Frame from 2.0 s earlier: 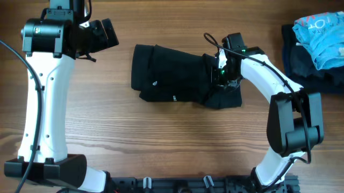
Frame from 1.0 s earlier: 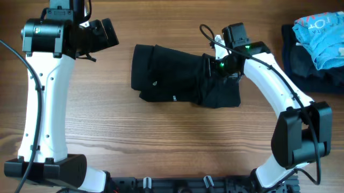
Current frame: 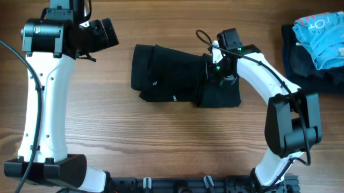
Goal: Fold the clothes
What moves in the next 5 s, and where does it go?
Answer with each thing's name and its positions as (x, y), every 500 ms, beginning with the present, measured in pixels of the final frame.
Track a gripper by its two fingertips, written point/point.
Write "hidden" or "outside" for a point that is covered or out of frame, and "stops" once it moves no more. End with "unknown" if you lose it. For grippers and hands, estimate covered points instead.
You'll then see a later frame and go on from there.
black garment: (185, 76) (185, 76) (185, 76) (185, 76) (185, 76) (177, 75) (167, 74) (164, 74) (180, 77) stops
robot's left gripper: (82, 47)/(112, 37) (82, 47)/(113, 37) (113, 61)/(138, 57) (128, 68)/(143, 69) (134, 69)/(147, 70) (158, 73)/(163, 74) (136, 69)/(136, 69) (130, 59)/(130, 59) (185, 65)/(186, 66) (187, 61)/(196, 65) (177, 44)/(199, 49)
robot's right gripper: (207, 77)/(207, 77) (183, 78)/(198, 75) (206, 65)/(225, 65) (206, 67)/(226, 67) (207, 70)/(227, 69) (207, 71)/(227, 70) (207, 71)/(227, 70) (206, 67)/(227, 66) (208, 67)/(228, 66) (242, 41)/(263, 45) (239, 41)/(260, 45)

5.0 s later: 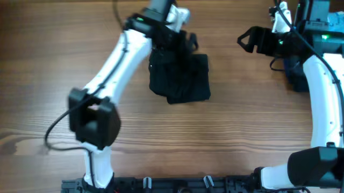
robot's left gripper: (177, 44)/(199, 49) (118, 30)/(144, 25) (112, 34)/(139, 29) (112, 36)/(139, 30) (110, 35)/(137, 30) (110, 35)/(137, 30) (109, 38)/(137, 32) stops
robot's right gripper: (239, 41)/(260, 45) (194, 58)/(208, 60) (183, 60)/(192, 61) (188, 63)/(192, 64) (196, 67)/(196, 67) (204, 60)/(215, 62) (181, 63)/(193, 68) (191, 71)/(191, 71) (207, 59)/(215, 62) (180, 63)/(191, 67) (180, 69)/(188, 72)

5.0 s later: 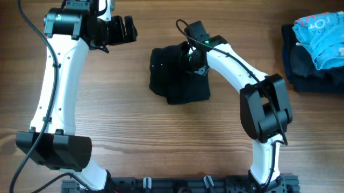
black garment: (180, 73) (182, 74) (189, 75) (189, 75) (189, 75) (189, 75) (183, 75) (175, 76) (200, 61) (288, 14) (330, 15)
robot's left gripper: (109, 39)/(136, 34) (107, 39)/(135, 33) (107, 39)/(135, 33) (109, 43)/(136, 38) (115, 54)/(140, 49) stops
robot's right gripper: (180, 69)/(188, 72) (202, 72)/(203, 72) (212, 78)/(237, 82) (203, 70)/(204, 70) (208, 82)/(208, 82) (212, 66)/(229, 69) (208, 69)/(221, 75) (190, 76)/(192, 76) (212, 51)/(212, 51) outside outside

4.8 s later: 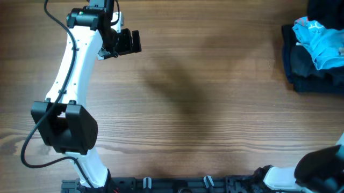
black garment: (331, 5) (328, 30) (327, 36) (326, 39) stops
robot's left gripper: (115, 54)/(141, 49) (115, 52)/(141, 47) (115, 51)/(141, 46) (116, 47)/(141, 42) (115, 40)/(142, 35) (83, 65)/(118, 62) (96, 72)/(127, 67) (96, 72)/(127, 67) (77, 30)/(113, 28) (55, 49)/(92, 49) (83, 83)/(114, 87)
robot's right gripper: outside outside outside outside (307, 13)/(323, 22) (272, 28)/(304, 36) (295, 31)/(328, 48) stops

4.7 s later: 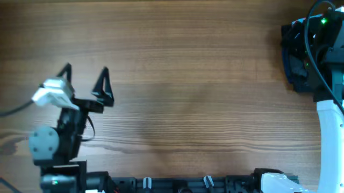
robot's left gripper: (72, 65)/(105, 68) (87, 88)/(117, 92) (88, 94)/(118, 99) (93, 98)/(121, 101) (95, 102)/(122, 103) stops
robot's right gripper: (294, 31)/(326, 48) (294, 31)/(326, 48) (294, 31)/(327, 48) (294, 31)/(327, 48) (294, 31)/(326, 48) (294, 31)/(327, 48) (294, 31)/(326, 48) (286, 33)/(317, 48) (276, 30)/(311, 44) (290, 78)/(325, 93) (253, 91)/(286, 87)

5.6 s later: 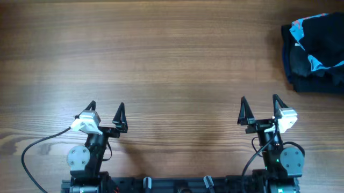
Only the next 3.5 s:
robot's right gripper: (244, 97)/(273, 95) (238, 101)/(267, 96) stops

